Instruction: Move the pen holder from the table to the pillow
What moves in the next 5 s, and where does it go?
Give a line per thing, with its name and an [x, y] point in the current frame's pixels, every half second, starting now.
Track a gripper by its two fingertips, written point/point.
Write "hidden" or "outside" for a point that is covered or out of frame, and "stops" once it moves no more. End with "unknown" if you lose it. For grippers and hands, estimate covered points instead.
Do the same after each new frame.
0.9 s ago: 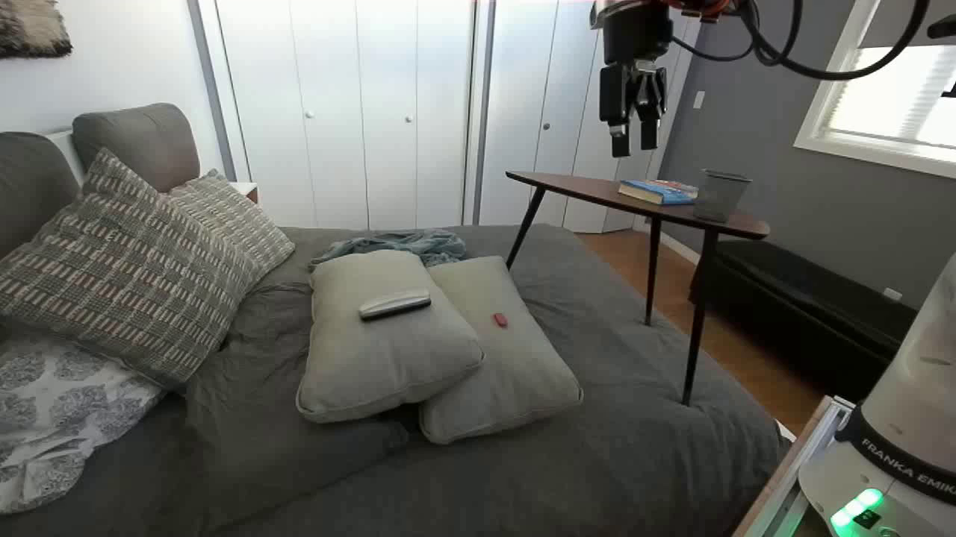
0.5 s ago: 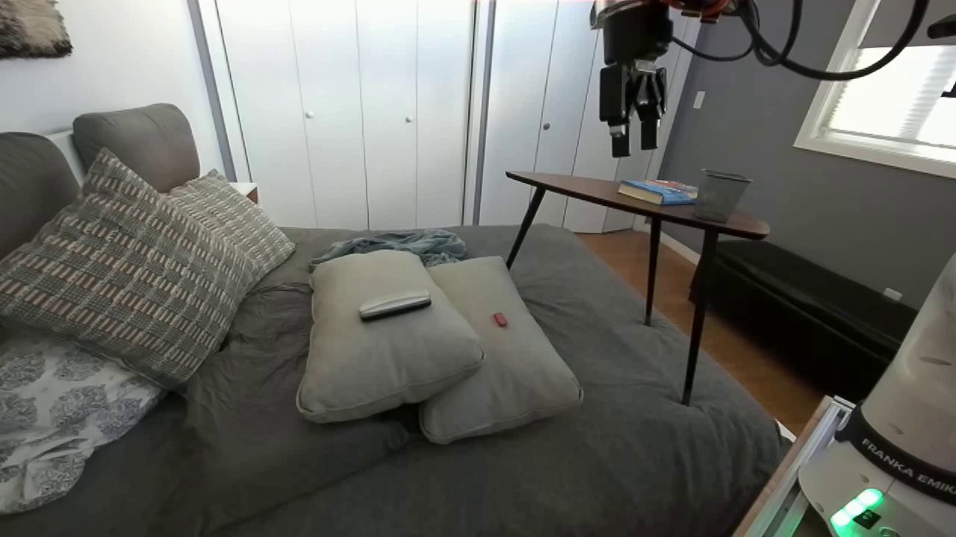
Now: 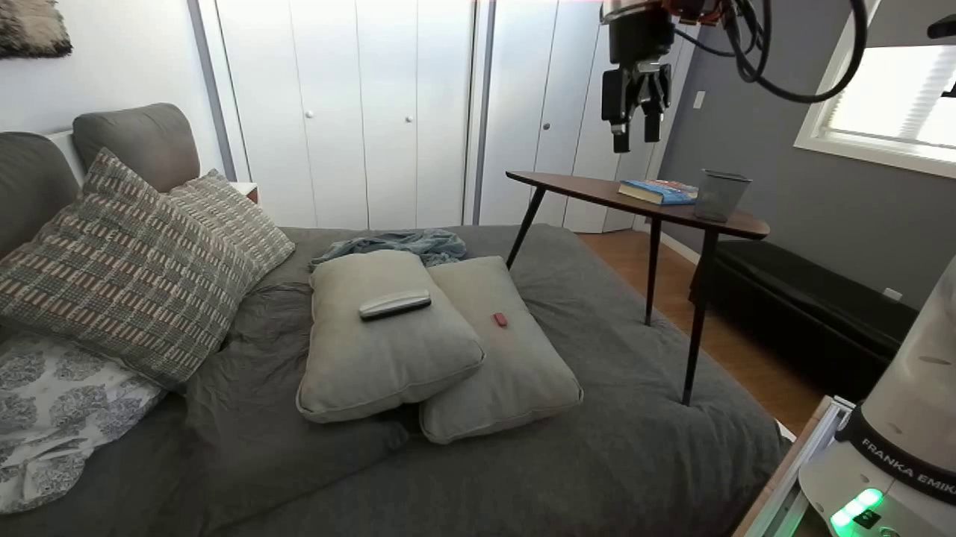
gripper: [653, 140]/[624, 151] [669, 128]/[652, 130] [694, 118]/[694, 104] [688, 113]/[685, 105] [718, 113]/[705, 119] [736, 143]/[720, 154] [731, 172]/[717, 182] [727, 170]/[723, 182] [724, 181]/[728, 192] [720, 182]/[720, 189] [722, 184]/[721, 185]

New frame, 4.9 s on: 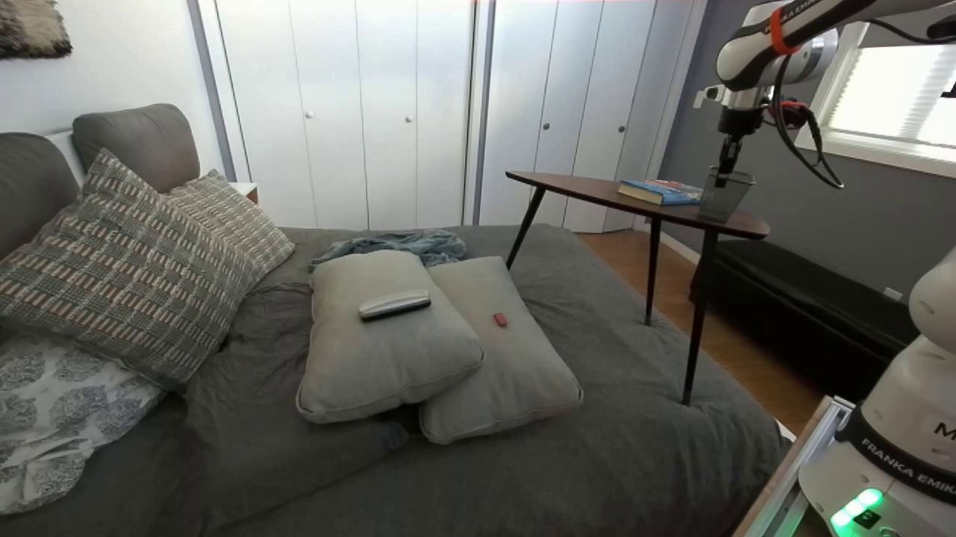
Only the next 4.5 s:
gray mesh pen holder: [724, 194] [717, 166] [659, 140] [652, 144] [602, 163] [558, 196] [515, 230] [478, 259] [471, 273] [464, 287]
gripper: [721, 185]/[721, 186] [718, 159]/[718, 160] [663, 131]/[664, 133] [660, 134]/[661, 135] [605, 155]/[606, 156] [537, 186]/[538, 187] [501, 234]/[503, 235] [476, 253]/[477, 254] [464, 277]/[465, 278] [464, 285]/[466, 290]

